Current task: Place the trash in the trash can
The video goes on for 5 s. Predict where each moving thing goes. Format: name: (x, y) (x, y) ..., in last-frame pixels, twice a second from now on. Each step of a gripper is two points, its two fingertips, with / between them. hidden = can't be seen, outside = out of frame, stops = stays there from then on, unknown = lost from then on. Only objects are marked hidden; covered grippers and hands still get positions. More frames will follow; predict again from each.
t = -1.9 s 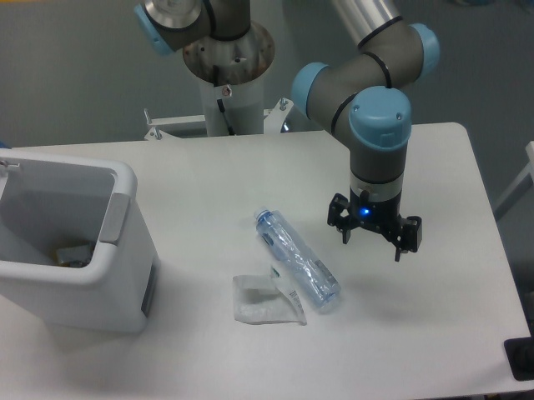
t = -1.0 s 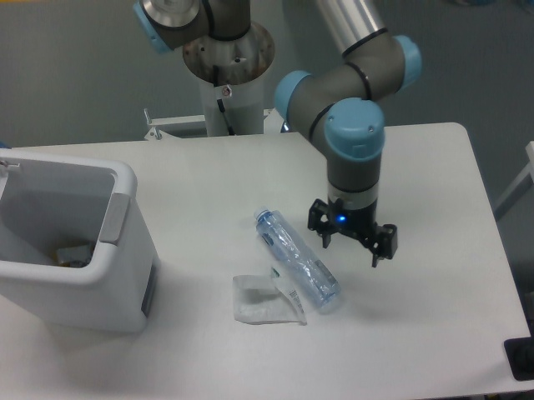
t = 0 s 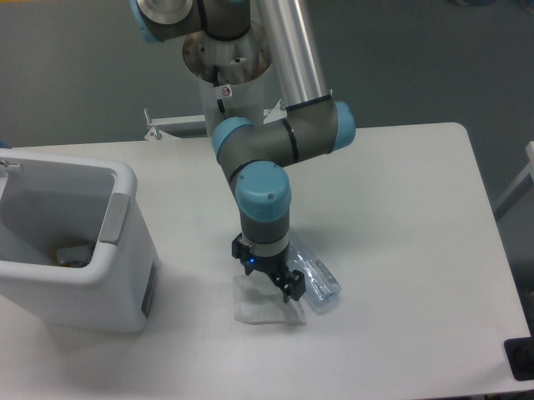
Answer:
white plastic wrapper: (268, 300) (273, 301) (270, 300) (254, 297) (239, 294) (214, 267) (122, 213) (57, 215) (73, 248) stops
clear plastic bottle: (298, 260) (304, 253) (307, 249) stops
gripper: (286, 298)/(251, 272) (264, 292)/(256, 285) (261, 288)/(261, 288) (257, 317)/(257, 317) (220, 301)/(220, 301) (181, 267)/(181, 267) (83, 215)/(83, 215) (37, 219)/(7, 200) (59, 223)/(4, 185) (174, 240)/(113, 217) (336, 235)/(279, 235)

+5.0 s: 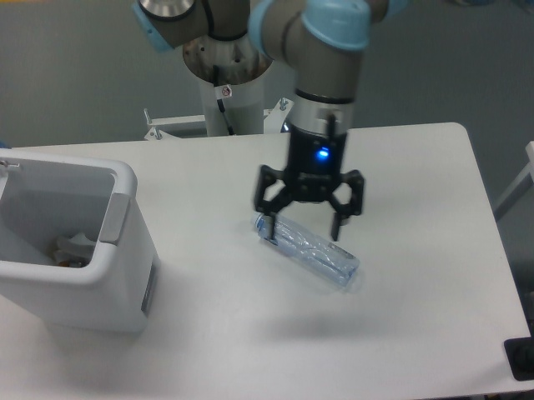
clear plastic bottle: (307, 249) (307, 249) (307, 249) (307, 249) (307, 249) (307, 249) (314, 248) (325, 252) (308, 269) (292, 286) (276, 303)
gripper: (336, 235)/(279, 235) (364, 240)/(314, 244) (367, 233)/(323, 244) (357, 242)/(320, 263) (353, 248)/(319, 272) (347, 253)/(316, 277) (351, 267)/(330, 284) (358, 272)/(343, 285) (377, 296)/(358, 309) (355, 324)/(329, 332) (298, 330)/(264, 327)

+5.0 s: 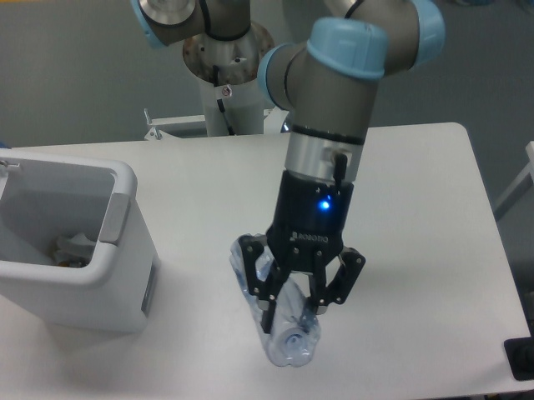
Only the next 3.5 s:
clear plastic bottle: (276, 303) (192, 283) (108, 263) (23, 243) (35, 248) (84, 242) (80, 254) (80, 254)
gripper: (298, 330)/(264, 327) (176, 328)/(137, 316) (58, 295)/(19, 278) outside outside (22, 259)/outside (188, 275)/(112, 250) (346, 270)/(278, 258)

